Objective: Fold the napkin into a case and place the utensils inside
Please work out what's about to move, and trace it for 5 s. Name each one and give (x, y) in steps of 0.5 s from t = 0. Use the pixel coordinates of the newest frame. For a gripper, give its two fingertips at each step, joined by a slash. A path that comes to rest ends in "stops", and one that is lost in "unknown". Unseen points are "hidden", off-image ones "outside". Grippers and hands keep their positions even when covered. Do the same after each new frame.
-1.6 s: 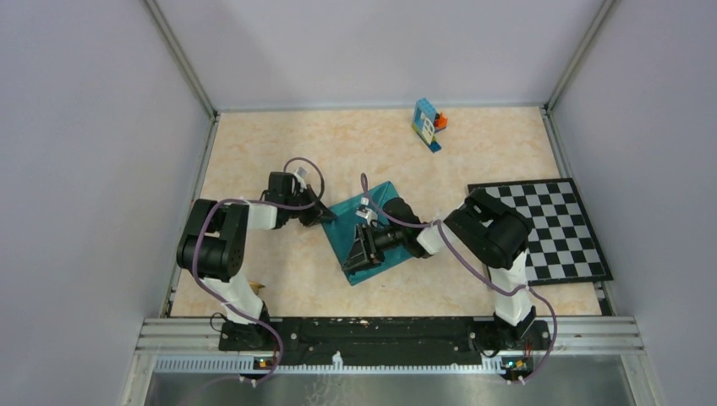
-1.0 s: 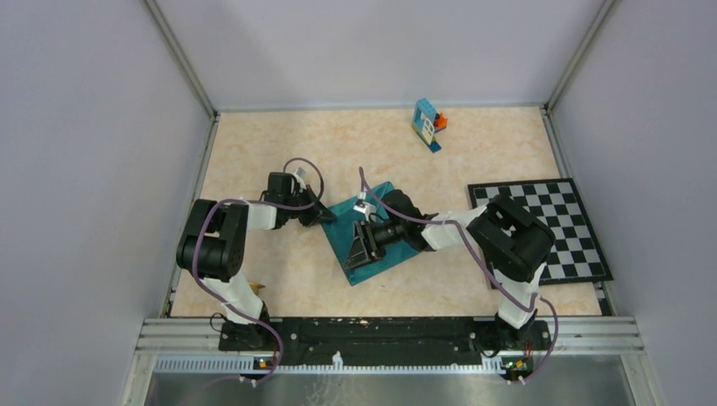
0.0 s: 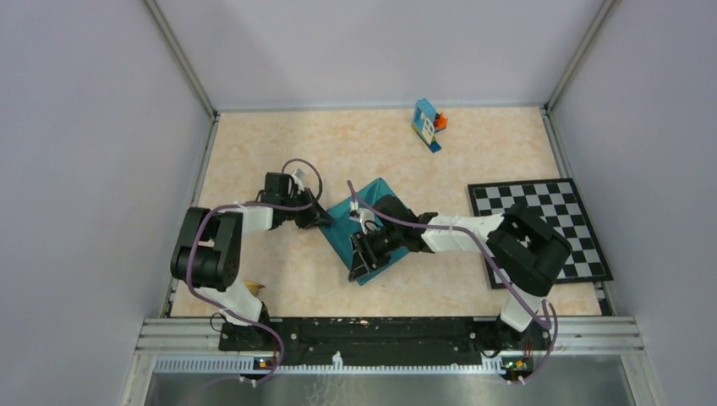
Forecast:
robot's left gripper: (331, 220)/(332, 219) (318, 204)/(327, 200) (318, 213)/(321, 212) (316, 216)/(319, 215) (320, 215)/(320, 215) (317, 217)/(317, 217) (316, 221)/(316, 221) (315, 223)/(315, 223) (315, 223)/(315, 223) (302, 226)/(321, 217) (323, 250)/(332, 235)
robot's right gripper: (349, 279)/(358, 275) (352, 270)/(361, 265) (353, 271)/(361, 266) (352, 271)/(360, 266) (351, 270)/(359, 266) (351, 271)/(359, 266) (347, 264)/(356, 258) (348, 278)/(354, 269) (355, 270)/(357, 267) (358, 266)/(358, 266) (361, 269)/(361, 269)

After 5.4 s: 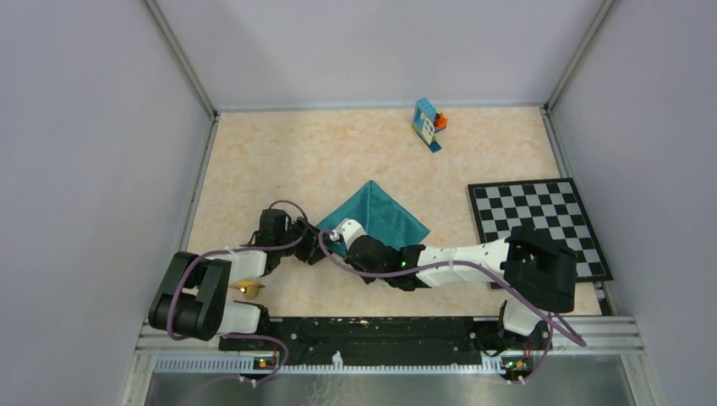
teal cloth napkin: (372, 232) (372, 233) (371, 233) (371, 233) (371, 233) (371, 233) (341, 237) (314, 249) (305, 255) (323, 252) (323, 252)
robot's left gripper: (332, 250)/(336, 239) (333, 243)/(333, 243) (332, 245)/(332, 245) (332, 245)/(332, 245) (332, 242)/(332, 242) (331, 242)/(331, 242) (310, 222)/(310, 222) (270, 191)/(270, 191) (338, 218)/(338, 218) (349, 198)/(370, 194) (360, 259)/(379, 263)
robot's right gripper: (358, 264)/(358, 264) (360, 268)/(360, 268) (351, 272)/(361, 257) (341, 268)/(350, 256) (351, 267)/(359, 256) (358, 265)/(358, 265) (322, 262)/(322, 262) (271, 244)/(271, 244) (343, 257)/(343, 257) (366, 265)/(371, 265) (371, 270)/(374, 270)

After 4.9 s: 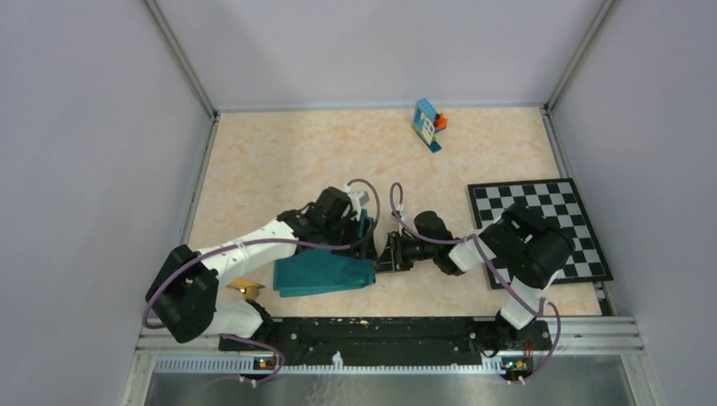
robot's left gripper: (359, 254)/(377, 257) (361, 271)/(375, 275) (364, 276)/(371, 278) (367, 281)/(367, 281) (368, 279)/(368, 279) (363, 280)/(373, 283) (362, 284)/(367, 286) (367, 283)/(367, 283) (369, 281)/(371, 282) (356, 268)/(373, 273) (322, 236)/(341, 234)

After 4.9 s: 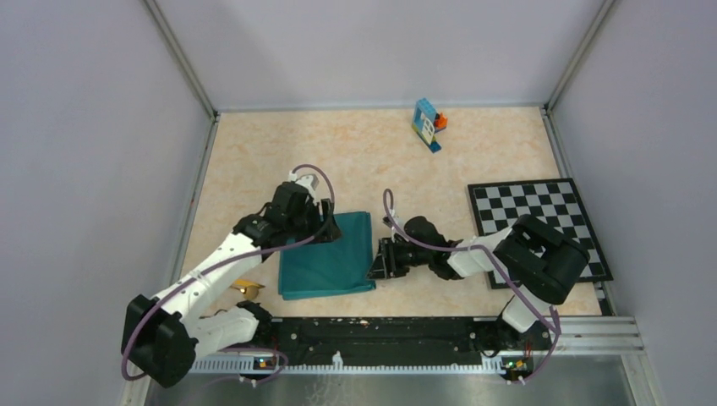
teal cloth napkin: (327, 256) (328, 256) (344, 253) (351, 252) (356, 254) (362, 253) (366, 250) stops
robot's left gripper: (321, 236)/(341, 234) (354, 237)/(364, 234) (339, 216)/(350, 213) (374, 217)/(376, 216) (383, 210)/(384, 209) (378, 200)/(388, 197) (334, 200)/(349, 196) (321, 230)/(336, 226) (319, 241)/(331, 237) (315, 231)/(335, 224) (277, 220)/(295, 203)
robot's right gripper: (366, 277)/(372, 276) (373, 275)/(373, 275) (399, 260)/(403, 258) (387, 257)/(387, 257) (402, 274)/(402, 274) (410, 267)/(410, 267) (418, 246)/(420, 246) (413, 251)/(413, 251) (423, 253)/(423, 253) (388, 237)/(404, 228) (343, 293)/(356, 280)

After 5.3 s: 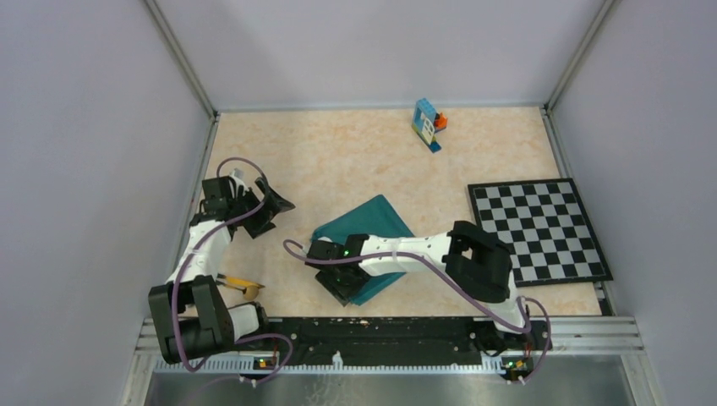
teal cloth napkin: (369, 248) (369, 248) (369, 246) (369, 240) (371, 238) (373, 238) (376, 238) (378, 238) stops
robot's left gripper: (275, 224)/(292, 206) (275, 228)/(292, 210) (285, 242)/(300, 223) (309, 259)/(320, 239) (317, 253)/(325, 237) (318, 241)/(321, 237) (320, 223)/(320, 223) (342, 214)/(342, 214) (356, 213)/(356, 213) stops
robot's right gripper: (346, 300)/(357, 289) (349, 298)/(357, 290) (355, 287)/(355, 287) (357, 276)/(357, 276) (360, 269)/(360, 269) (360, 270)/(360, 270) (366, 268)/(366, 268) (381, 266)/(381, 266) (389, 266)/(389, 266) (389, 256)/(399, 252) (362, 217)/(373, 212)

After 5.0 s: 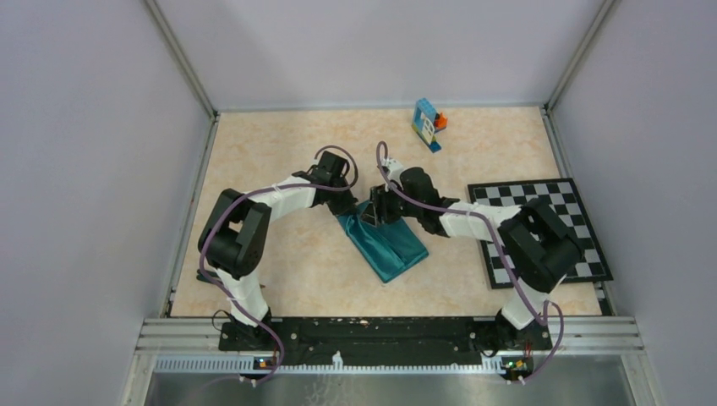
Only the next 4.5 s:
robot's right gripper: (361, 217)/(371, 212) (361, 222)/(365, 220) (364, 219)/(364, 219) (366, 218)/(366, 218) (366, 218)/(366, 218) (366, 222)/(366, 222) (368, 222)/(368, 222) (367, 219)/(377, 217) (349, 226)/(351, 225) (351, 239)/(352, 239)

